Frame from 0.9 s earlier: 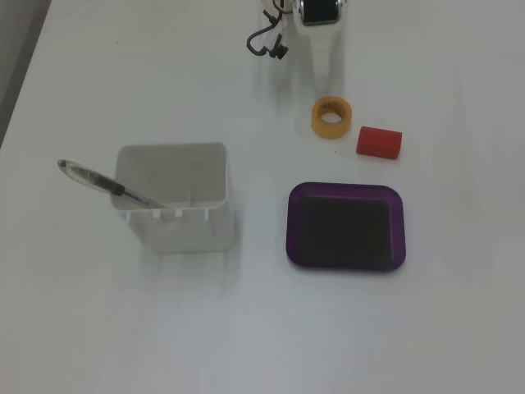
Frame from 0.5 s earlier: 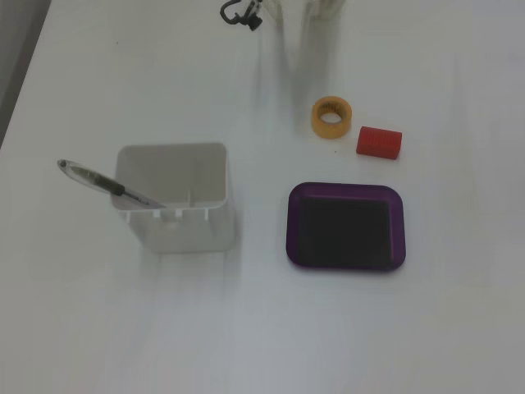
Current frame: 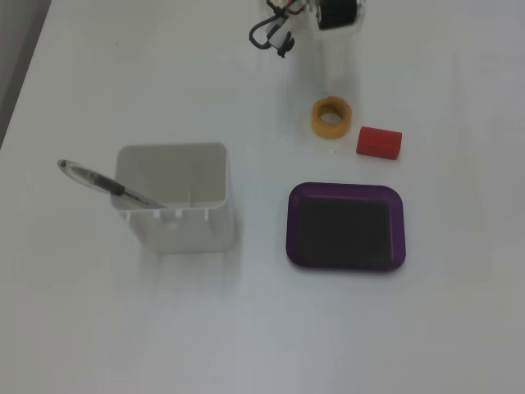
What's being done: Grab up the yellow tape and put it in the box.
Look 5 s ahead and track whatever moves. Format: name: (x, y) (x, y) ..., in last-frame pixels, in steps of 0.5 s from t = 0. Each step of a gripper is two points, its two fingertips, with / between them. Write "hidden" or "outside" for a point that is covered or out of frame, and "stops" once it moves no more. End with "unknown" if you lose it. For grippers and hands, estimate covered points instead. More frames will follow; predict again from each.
yellow tape roll: (331, 117) (331, 117) (331, 117) (334, 122) (342, 133) (350, 143) (338, 169) (313, 205) (320, 226) (322, 234) (322, 234)
gripper: (326, 73)/(332, 87) (327, 79)/(334, 93) (327, 90)/(333, 104) (324, 95)/(328, 106) (335, 91)/(335, 91) (346, 109)/(346, 109) (322, 192)/(322, 192) (315, 197)/(315, 198) (316, 198)/(316, 199) (332, 169)/(334, 176) (339, 77)/(345, 83)

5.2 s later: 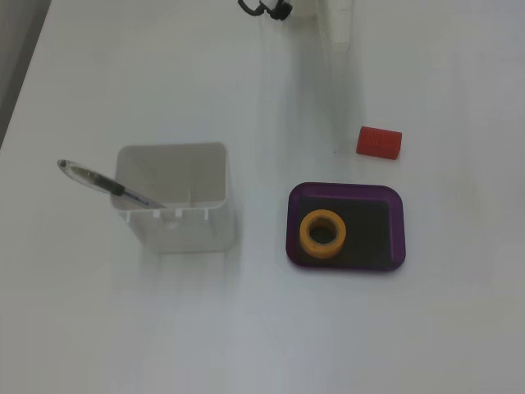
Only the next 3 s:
gripper: (333, 59)/(338, 65) (324, 70)/(328, 76) (322, 88)/(326, 93) (321, 86)/(322, 87) stops

